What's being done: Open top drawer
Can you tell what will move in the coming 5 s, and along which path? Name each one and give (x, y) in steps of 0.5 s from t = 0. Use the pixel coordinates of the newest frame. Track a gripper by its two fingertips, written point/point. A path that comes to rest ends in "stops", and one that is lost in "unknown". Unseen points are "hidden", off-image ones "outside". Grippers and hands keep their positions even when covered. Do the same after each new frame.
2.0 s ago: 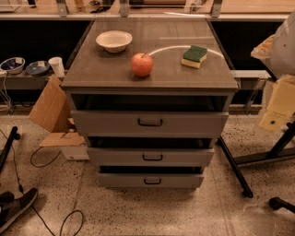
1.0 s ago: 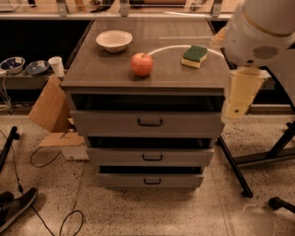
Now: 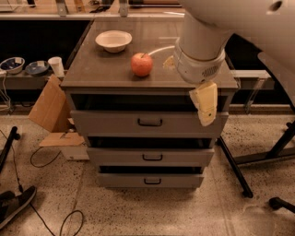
robot gripper with yellow fingers: (164, 66)/(206, 124) (152, 84)/(204, 127) (140, 103)/(202, 131) (130, 116)/(197, 132) (122, 117)/(188, 129) (106, 122)/(167, 127) (94, 127)/(153, 126) (101, 124)/(155, 124) (110, 123)/(161, 123) (116, 125)/(166, 125) (119, 124)/(168, 125)

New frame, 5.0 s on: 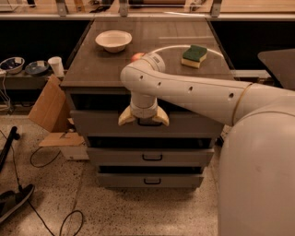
gray drawer with black handle: (150, 115) (150, 115) (150, 116) (150, 116) (150, 117) (150, 117) (150, 120) (150, 120) (150, 121) stops
robot gripper with yellow fingers: (119, 124)/(168, 125) (125, 127)/(167, 127) (131, 129)/(165, 129) (135, 130)/(165, 131) (136, 132)/(165, 132) (136, 133)/(165, 132) (136, 137)/(165, 137) (136, 138)/(165, 138) (136, 139)/(165, 139) (136, 140)/(165, 140) (135, 143)/(164, 144)

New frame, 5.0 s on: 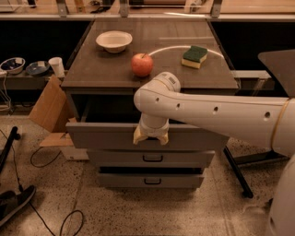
gray drawer with black handle: (150, 123) (149, 124) (149, 125) (149, 125) (149, 125) (149, 126) (149, 127) (149, 129) stops
robot gripper with yellow fingers: (135, 143)/(164, 144) (134, 145)/(162, 147) (133, 146)/(162, 148) (133, 147)/(162, 149) (133, 148)/(162, 150) (133, 150)/(163, 152) (134, 153)/(165, 153) (134, 157)/(165, 157) (134, 158)/(165, 159) stops

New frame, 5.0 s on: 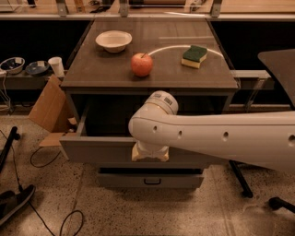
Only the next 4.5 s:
gray drawer with black handle: (149, 130) (149, 132) (149, 133) (149, 134) (149, 135) stops
robot gripper with yellow fingers: (134, 160)/(165, 160) (133, 163)/(165, 164) (132, 166)/(164, 167) (132, 168)/(164, 169) (132, 170)/(164, 172) (131, 172)/(163, 175) (131, 174)/(163, 178) (142, 180)/(158, 182) (142, 201)/(165, 204) (138, 220)/(173, 224)

